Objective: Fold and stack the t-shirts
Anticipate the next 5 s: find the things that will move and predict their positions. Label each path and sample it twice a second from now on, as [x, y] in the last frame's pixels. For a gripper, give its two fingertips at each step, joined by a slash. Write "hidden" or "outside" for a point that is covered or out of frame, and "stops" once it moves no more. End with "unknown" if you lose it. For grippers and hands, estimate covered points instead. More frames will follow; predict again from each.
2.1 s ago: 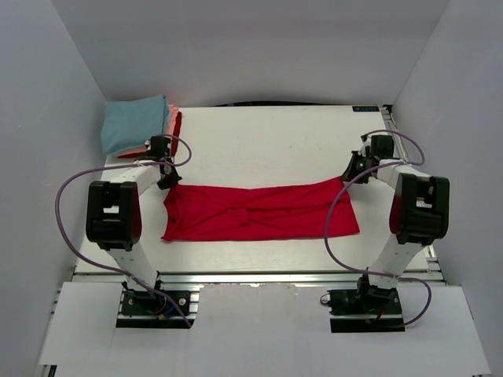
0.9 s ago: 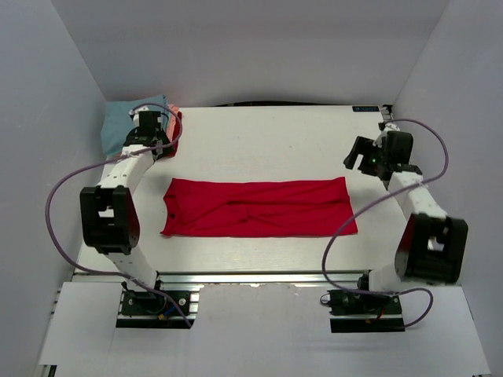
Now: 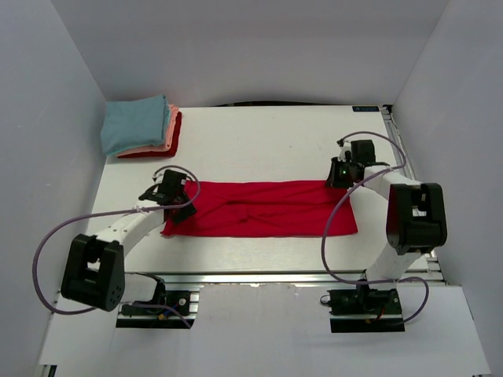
red t-shirt: [259, 207] [263, 203] [270, 194] [268, 190] [257, 190] [252, 188] stops
robot's left gripper: [186, 217]/[193, 213] [191, 202]/[196, 200] [217, 156]/[220, 155] [249, 137]/[251, 136] [248, 131]/[249, 130] [237, 127]/[242, 124] [229, 104]/[238, 101] [208, 200]/[218, 197] [206, 249]/[217, 245] [214, 257]/[225, 253] [229, 260]/[230, 260]
robot's right gripper: [326, 185]/[327, 186] [328, 194]/[330, 194] [322, 214]/[327, 216] [272, 238]/[278, 240] [252, 240]/[260, 242] [255, 235]/[270, 236] [265, 191]/[285, 186] [300, 217]/[312, 215] [293, 246]/[303, 245] [283, 249]/[292, 249] [284, 250]/[287, 250]

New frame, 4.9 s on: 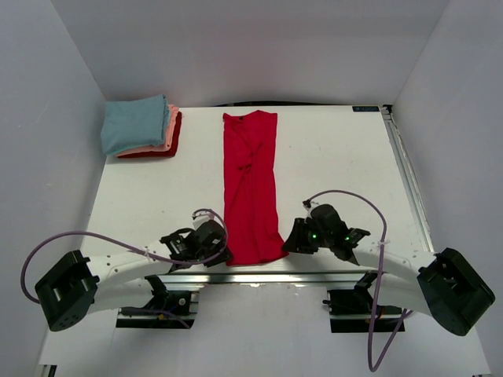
red t-shirt: [252, 188] [253, 188] [253, 192] [253, 192] [253, 192] [254, 190] [254, 188] [252, 178] [249, 170] [250, 166] [250, 164]
robot's left gripper: [225, 259]/[232, 257] [230, 260]/[230, 260] [221, 262]/[221, 262] [221, 263]/[223, 262] [217, 264]/[225, 262] [219, 267]/[219, 267] [224, 243]/[224, 243] [209, 211]/[209, 211] [213, 184]/[213, 184] [218, 165]/[218, 165] [219, 163]/[219, 163]
robot's right gripper: [282, 248]/[287, 248] [287, 255]/[287, 255] [281, 256]/[294, 259] [282, 259]/[291, 261] [282, 263]/[287, 264] [287, 270]/[287, 270] [285, 258]/[285, 258] [282, 224]/[282, 224] [279, 195]/[279, 195] [281, 179]/[281, 179] [278, 171]/[278, 171]

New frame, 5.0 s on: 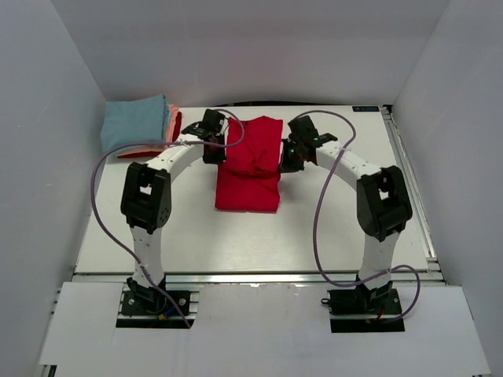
robot's left gripper: [219, 163]/[219, 163] [214, 142]/[227, 140] [214, 173]/[214, 173] [222, 173]/[222, 173] [224, 162]/[224, 162] [222, 148]/[222, 148] [219, 172]/[219, 172] [216, 163]/[216, 163] [221, 170]/[226, 169] [224, 169]/[229, 168] [227, 158]/[232, 157]
robot's right gripper: [279, 171]/[279, 171] [275, 157]/[288, 160] [294, 165]/[294, 165] [291, 172]/[291, 172] [291, 171]/[291, 171] [290, 181]/[291, 182] [288, 184]/[289, 184] [286, 184]/[287, 184] stops

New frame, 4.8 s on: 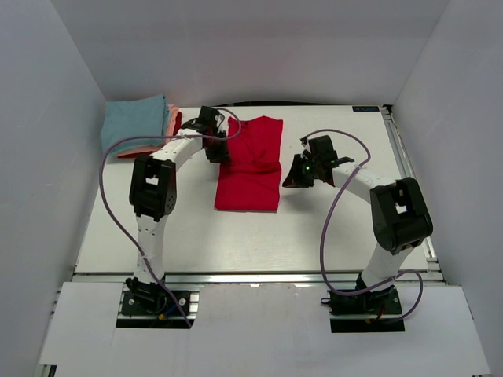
robot's left gripper: [226, 163]/[231, 162] [225, 150]/[229, 150] [219, 164]/[219, 164] [227, 175]/[227, 175] [232, 169]/[232, 169] [232, 165]/[232, 165] [232, 161]/[232, 161] [198, 156]/[204, 155] [208, 204]/[215, 200] stops
robot's right gripper: [284, 185]/[284, 185] [283, 185]/[284, 185] [275, 171]/[275, 171] [262, 173]/[262, 173] [258, 170]/[258, 170] [259, 168]/[259, 168] [261, 149]/[261, 149] [293, 156]/[298, 157] [287, 208]/[289, 208] [278, 208]/[281, 209] [275, 204]/[278, 205]

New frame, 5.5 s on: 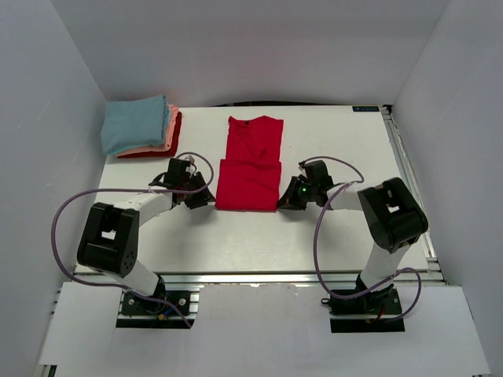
red t-shirt: [250, 164] [250, 164] [250, 164] [258, 170] [261, 174] [259, 177] [258, 179] [261, 186] [268, 200] [274, 214] [275, 202]
robot's left gripper: [208, 203]/[215, 200] [214, 204]/[220, 200] [217, 207]/[217, 207] [220, 210]/[220, 210] [226, 213]/[226, 213] [228, 227]/[228, 227] [227, 227]/[227, 227] [226, 227]/[226, 227] [230, 245]/[230, 245] [238, 256]/[238, 256] [239, 228]/[239, 228]
robot's right gripper: [276, 205]/[276, 205] [276, 205]/[276, 205] [276, 205]/[276, 205] [283, 215]/[283, 215] [286, 210]/[298, 217] [285, 216]/[297, 222] [283, 217]/[292, 223] [288, 227]/[288, 227] [302, 248]/[302, 248] [311, 268]/[311, 268] [312, 242]/[312, 242]

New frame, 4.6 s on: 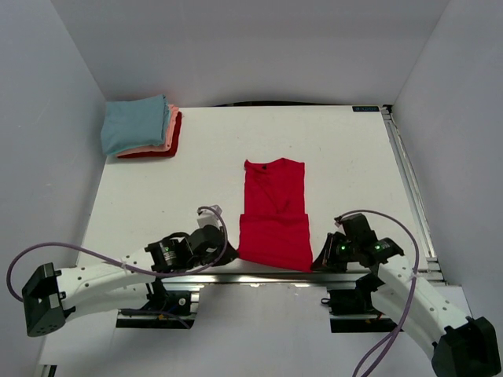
red t-shirt: [275, 216] [275, 200] [272, 195] [271, 191] [272, 190] stops
robot's left gripper: [237, 254]/[237, 254] [238, 225]/[238, 225] [233, 196]/[233, 196] [231, 173]/[231, 173] [235, 172]/[235, 172] [235, 168]/[235, 168] [230, 160]/[240, 159] [230, 150]/[234, 150] [236, 166]/[244, 165] [239, 154]/[247, 153] [240, 155]/[248, 154]
robot's right gripper: [312, 268]/[312, 268] [311, 239]/[311, 239] [307, 213]/[307, 213] [307, 191]/[307, 191] [310, 186]/[310, 186] [308, 180]/[308, 180] [307, 173]/[308, 174] [302, 149]/[315, 153] [300, 167]/[309, 167] stops

